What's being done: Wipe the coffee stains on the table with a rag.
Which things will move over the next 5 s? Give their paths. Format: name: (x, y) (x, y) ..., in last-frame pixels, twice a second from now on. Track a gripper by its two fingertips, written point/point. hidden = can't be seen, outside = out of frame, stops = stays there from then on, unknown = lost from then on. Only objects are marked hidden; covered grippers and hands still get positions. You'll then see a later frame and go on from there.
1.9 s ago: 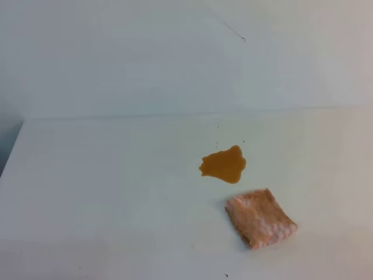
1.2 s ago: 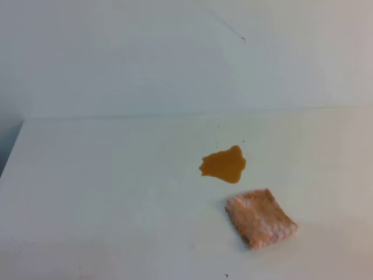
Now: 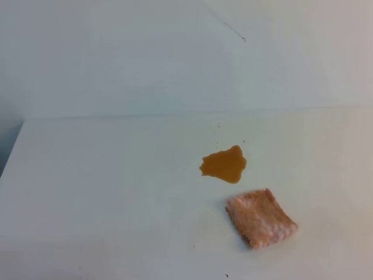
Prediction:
stained pink and white rag: (260, 219) (260, 219) (260, 219) (259, 219) (257, 218) (257, 207) (258, 161) (253, 135) (234, 158) (245, 167) (224, 182)
robot's right gripper: outside outside (352, 215)/(361, 209) (251, 225)/(276, 197) (243, 229)/(251, 216) (246, 202)/(248, 199) (260, 127)/(262, 125) (246, 136)/(248, 135) (194, 177)/(195, 175) (235, 177)/(237, 175) (231, 186)/(233, 184)

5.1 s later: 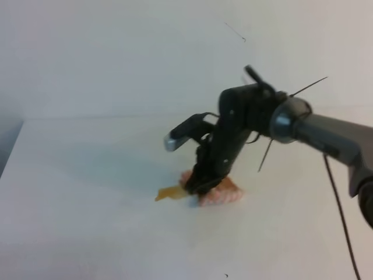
stained pink and white rag: (212, 188) (128, 230) (170, 198) (211, 165) (233, 166) (241, 189) (238, 196) (233, 199) stops
robot's right gripper: (208, 194)/(210, 193) (118, 237)/(120, 234) (95, 207)/(97, 205) (181, 168)/(183, 167) (256, 118)/(259, 117) (247, 168)/(250, 166) (212, 189)/(231, 181) (248, 108)/(264, 100) outside outside outside

